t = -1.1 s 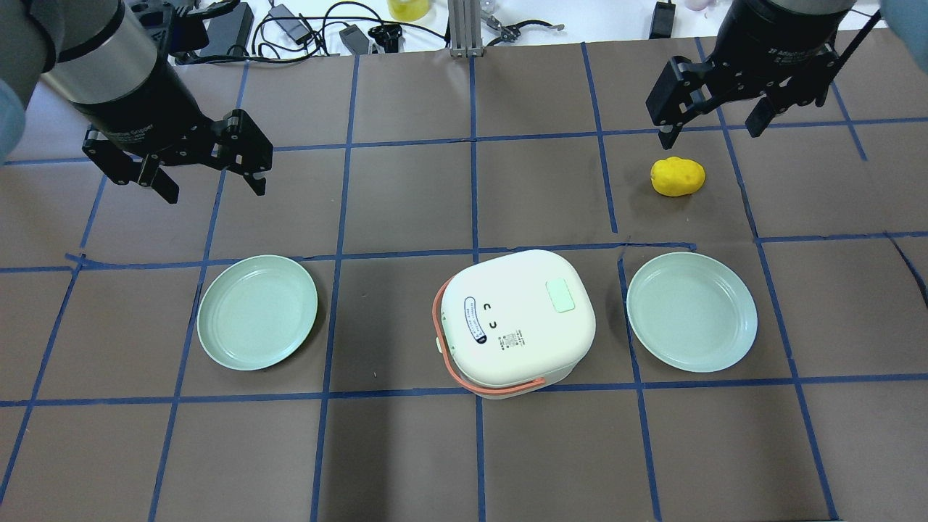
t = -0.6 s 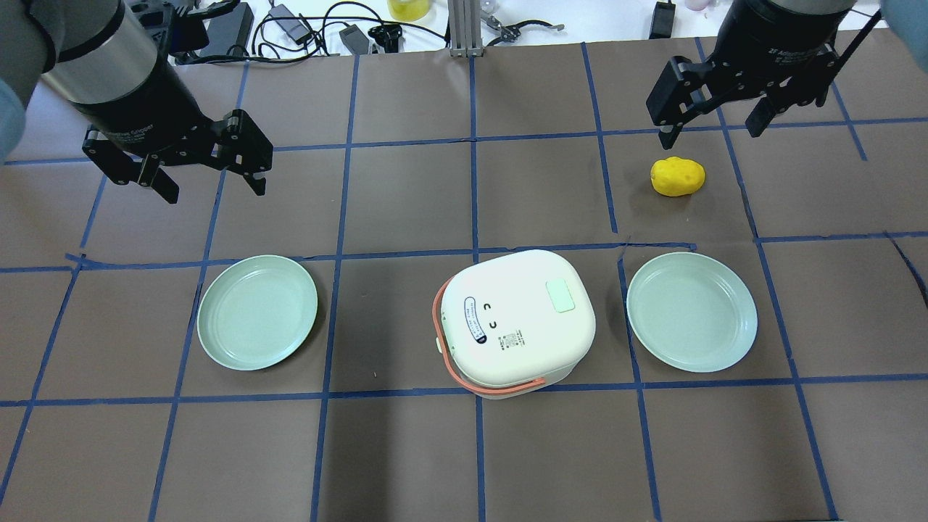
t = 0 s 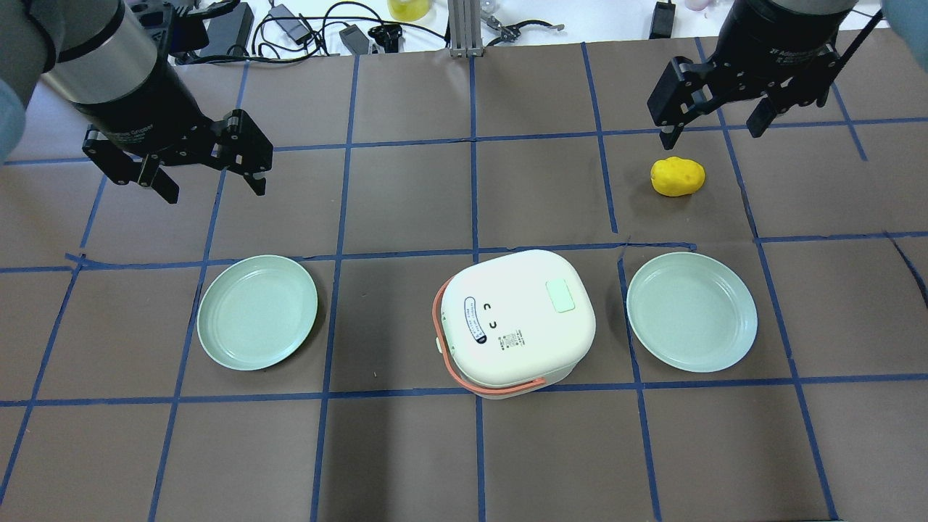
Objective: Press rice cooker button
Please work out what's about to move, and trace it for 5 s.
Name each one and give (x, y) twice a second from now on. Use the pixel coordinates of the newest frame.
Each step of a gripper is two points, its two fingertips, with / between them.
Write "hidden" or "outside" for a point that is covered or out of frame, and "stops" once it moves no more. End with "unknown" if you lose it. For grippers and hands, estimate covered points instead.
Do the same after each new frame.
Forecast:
robot's right gripper: (668, 141)/(750, 130) (667, 144)/(749, 133) (665, 150)/(743, 140) (674, 172)/(692, 171) (629, 227)/(629, 227) (600, 278)/(600, 278) (573, 294)/(573, 294) (566, 303)/(566, 303) (561, 301)/(561, 301) (560, 244)/(561, 244) (568, 168)/(611, 162)

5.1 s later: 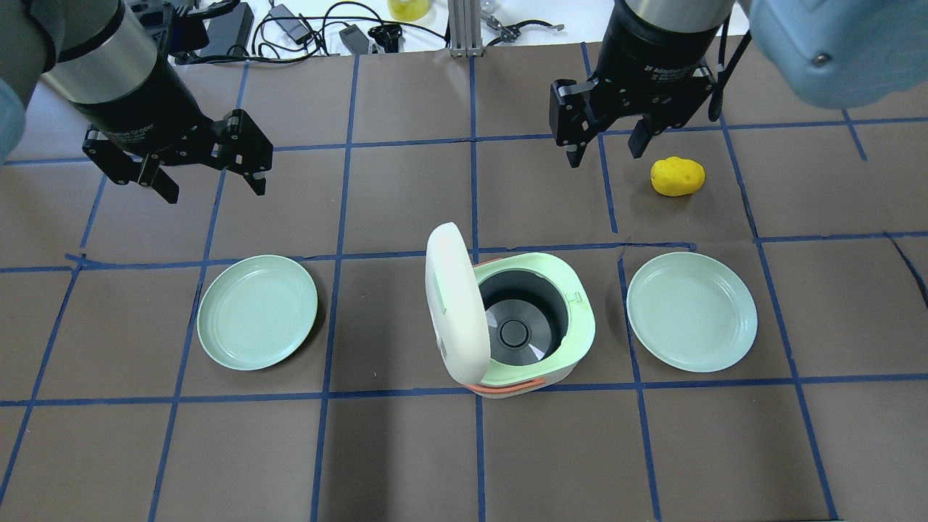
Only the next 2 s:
robot's right gripper: (576, 160)/(629, 152) (623, 134)/(705, 127) (661, 124)/(744, 119) stops

